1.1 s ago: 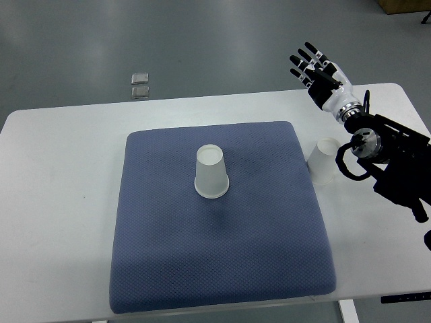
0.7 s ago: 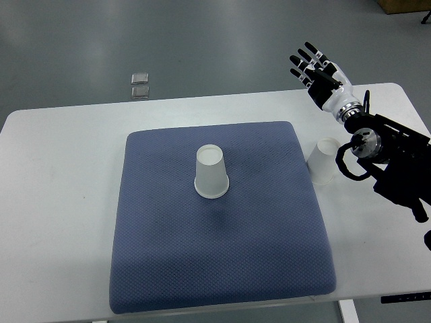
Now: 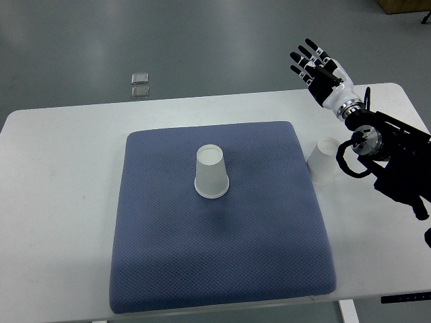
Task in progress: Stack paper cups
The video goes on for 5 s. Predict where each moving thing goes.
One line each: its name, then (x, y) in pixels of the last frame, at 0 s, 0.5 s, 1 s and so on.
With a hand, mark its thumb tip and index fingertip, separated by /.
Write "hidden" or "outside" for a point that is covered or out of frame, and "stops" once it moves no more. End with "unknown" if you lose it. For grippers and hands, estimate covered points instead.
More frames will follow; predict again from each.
white paper cup: (324, 161) (324, 161) (324, 161) (324, 161) (324, 161) (324, 161) (324, 161) (324, 161) (323, 161) (321, 151) (315, 131)
black and white robot hand: (292, 55)/(307, 40) (292, 46)/(308, 28) (296, 60)/(302, 19) (330, 129)/(305, 93) (341, 159)/(305, 129) (340, 164)/(305, 134) (339, 166)/(305, 137) (332, 166)/(306, 144) (326, 166)/(307, 152) (322, 157)/(305, 145) (317, 136)/(300, 125)

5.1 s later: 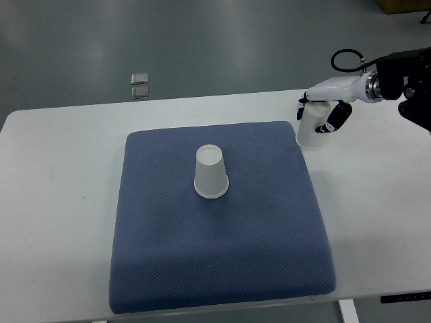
white paper cup: (314, 125) (269, 112) (223, 123) (216, 135) (210, 133) (212, 138) (212, 142) (211, 157) (211, 169) stops
black and white robot hand: (316, 131)/(298, 119) (272, 117)/(250, 108) (228, 127)/(203, 118) (219, 140)/(195, 132) (214, 138)/(191, 129) (215, 143)/(192, 134) (216, 147)/(193, 137) (223, 150)/(183, 129) (228, 145)/(187, 117) (240, 117)/(216, 78) (258, 84)/(257, 50)

